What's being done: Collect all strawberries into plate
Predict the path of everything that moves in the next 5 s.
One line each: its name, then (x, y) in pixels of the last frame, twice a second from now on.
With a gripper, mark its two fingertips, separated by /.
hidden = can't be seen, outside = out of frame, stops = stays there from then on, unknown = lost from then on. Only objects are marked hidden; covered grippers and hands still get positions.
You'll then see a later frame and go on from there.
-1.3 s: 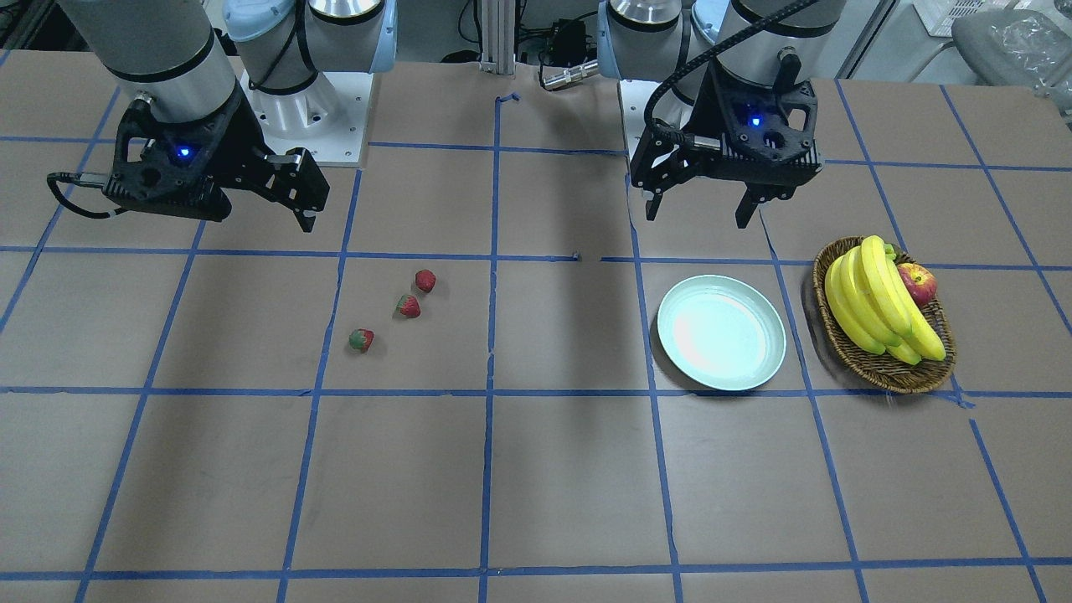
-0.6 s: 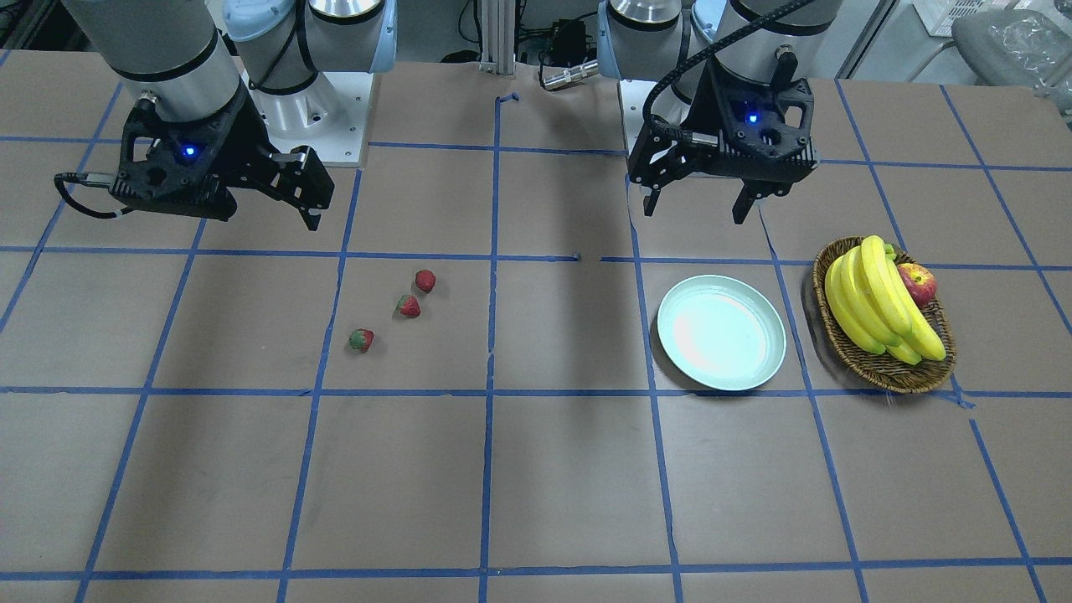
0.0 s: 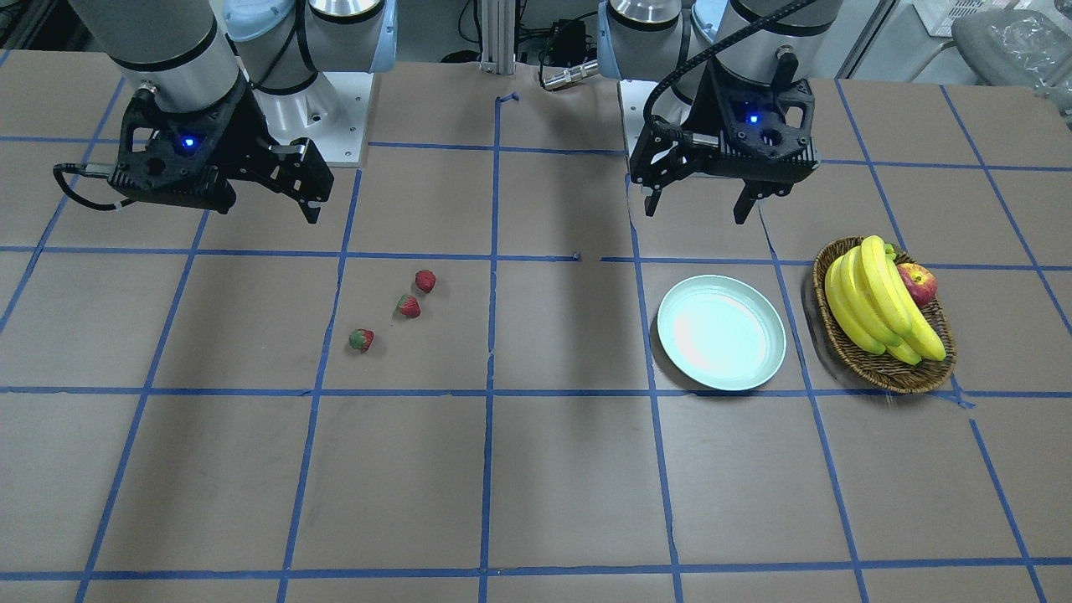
strawberry with large green cap: (360, 340) (360, 340) (360, 340) (360, 340) (360, 340) (360, 340) (360, 340) (360, 340) (365, 341) (396, 348) (494, 337)
robot's right gripper: (313, 217)/(232, 208) (313, 215)/(233, 206) (316, 206)/(238, 196) (333, 257)/(261, 244) (355, 310)/(295, 294) (368, 339)/(316, 316) (379, 348)/(329, 324) (374, 344)/(344, 330) (370, 347)/(353, 339) (407, 351)/(388, 343) (510, 336)/(491, 329)

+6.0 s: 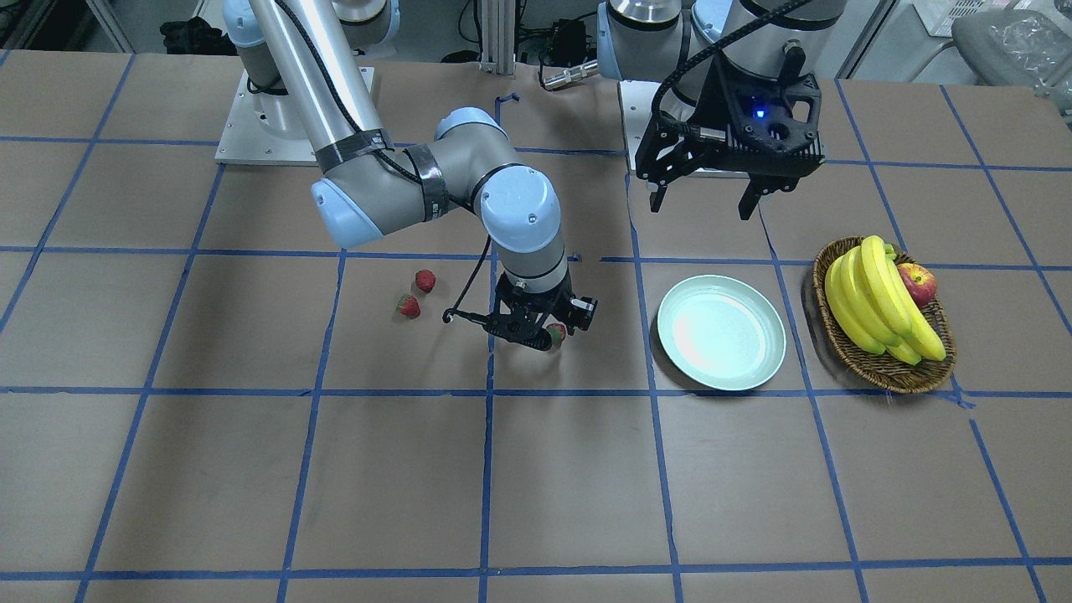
robot's right gripper: (566, 327)/(541, 319) (555, 337)/(499, 317) (471, 347)/(419, 316) (421, 332)/(375, 301) (419, 326)/(374, 298) (425, 322)/(384, 296) (422, 317)/(393, 299) (427, 314)/(409, 303) (459, 321)/(441, 311) (513, 317)/(495, 309) (533, 313)/(513, 305)

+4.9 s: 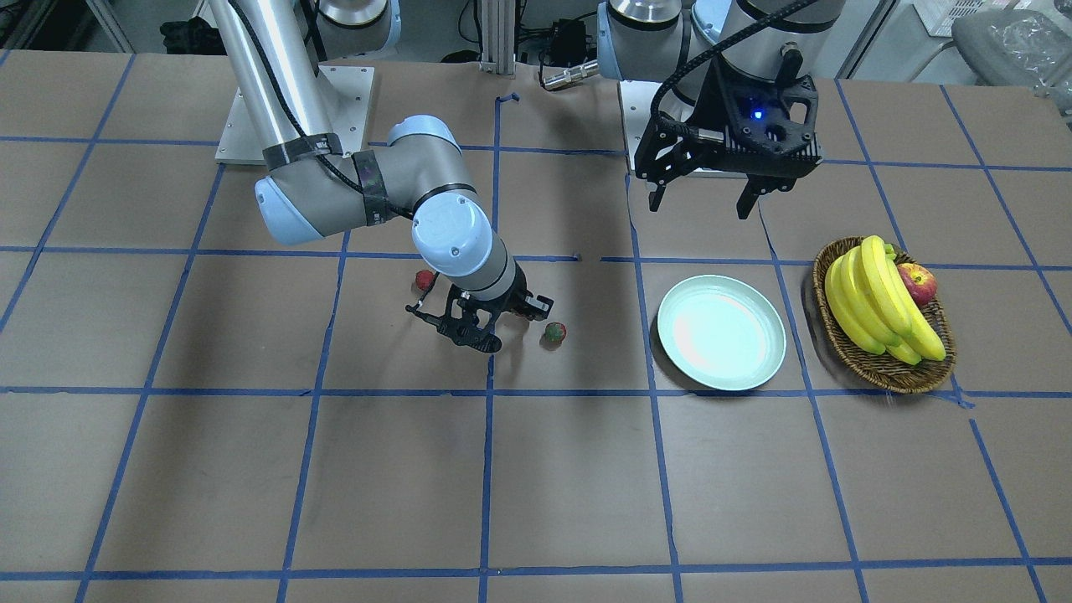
red strawberry: (425, 281) (425, 281) hidden hidden hidden hidden hidden (451, 298) (489, 317) (525, 335) (534, 340)
robot's right gripper: (531, 313)/(512, 306) (542, 315)/(502, 300) (512, 319)/(458, 304) (469, 312)/(415, 297) (450, 295)/(396, 286) (445, 290)/(399, 283) (432, 291)/(413, 288) (461, 310)/(440, 306) (506, 340)/(486, 336) (533, 340)/(514, 335) (547, 341)/(504, 330)

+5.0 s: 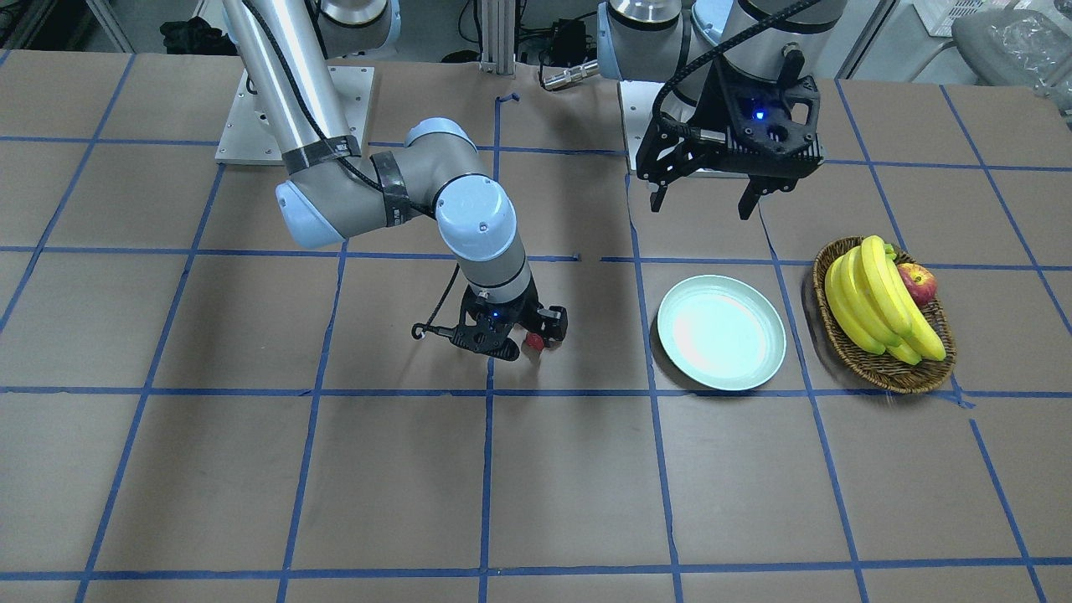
robot's left gripper: (739, 216)/(659, 210) (739, 216)/(659, 210) (739, 216)/(659, 210) (739, 216)/(659, 210) (740, 216)/(660, 210) (740, 216)/(660, 210) (740, 216)/(660, 210) (740, 216)/(660, 210) (735, 224)/(656, 218) (702, 273)/(633, 270) (651, 309)/(593, 317)
robot's right gripper: (547, 340)/(503, 329) (520, 337)/(467, 327) (418, 308)/(354, 303) (351, 249)/(280, 245) (295, 229)/(217, 227) (265, 225)/(183, 224) (277, 210)/(195, 203) (290, 205)/(208, 199) stops

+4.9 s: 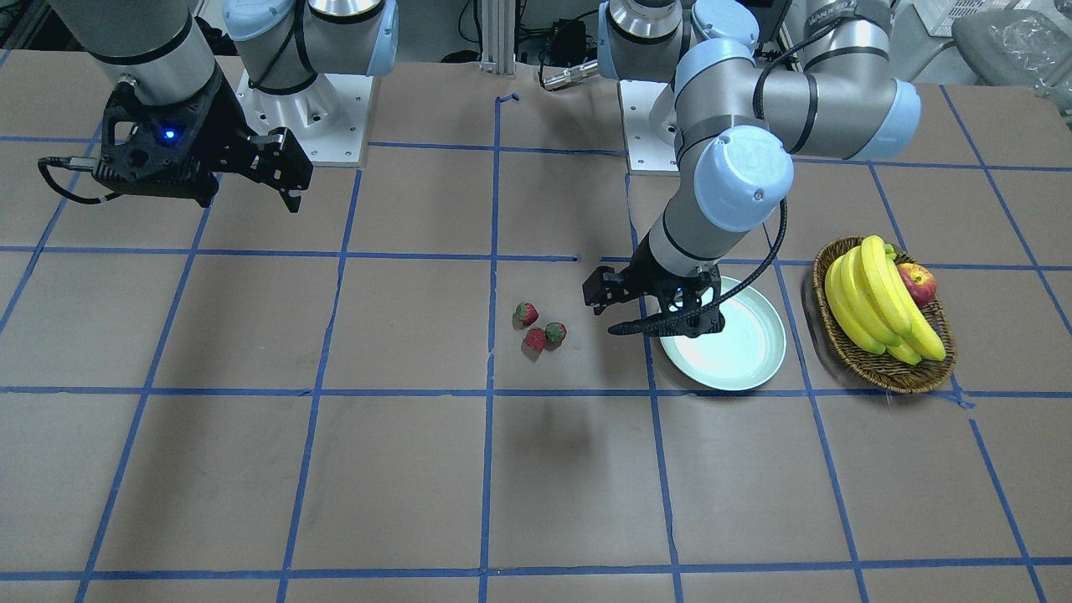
robot's left gripper: (660, 305)/(600, 309) (624, 316)/(572, 334) (605, 315)/(560, 344) (597, 308)/(561, 348) (590, 313)/(564, 360) (585, 319)/(561, 366) (570, 317)/(556, 364) (563, 315)/(550, 359) (561, 320)/(552, 353) (559, 328)/(553, 348) (573, 335)/(566, 353)

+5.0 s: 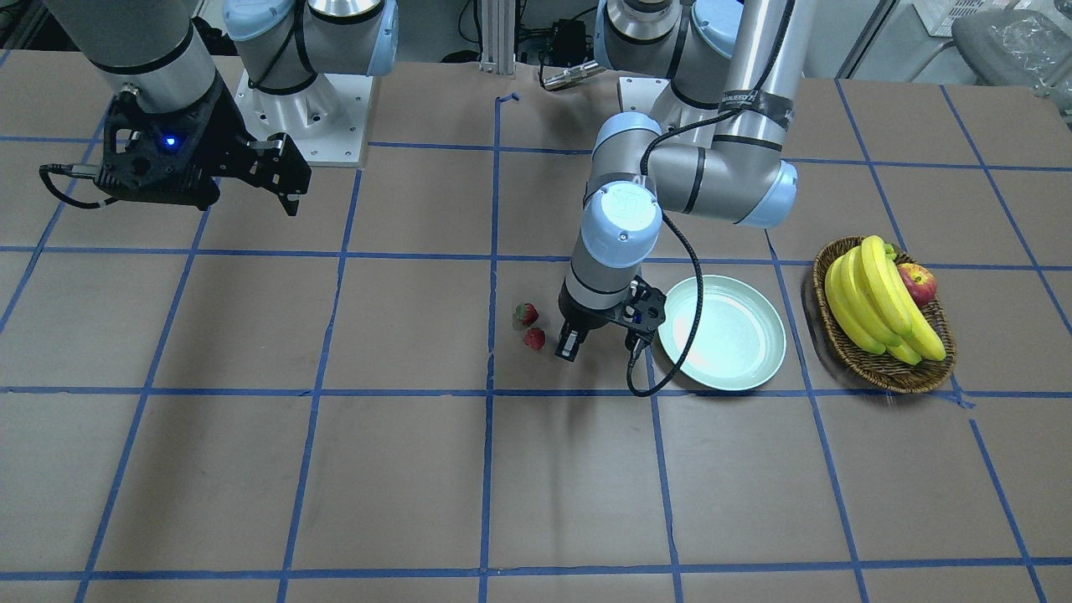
robot's left gripper: (576, 335)/(569, 353) (660, 325)/(648, 341) (703, 319)/(689, 334) (705, 308)/(676, 341) (641, 301)/(615, 348) (579, 323)/(545, 364) (558, 328)/(520, 366) (550, 329)/(526, 352) (547, 334)/(532, 348) (628, 346)/(611, 357) (707, 331)/(689, 340)

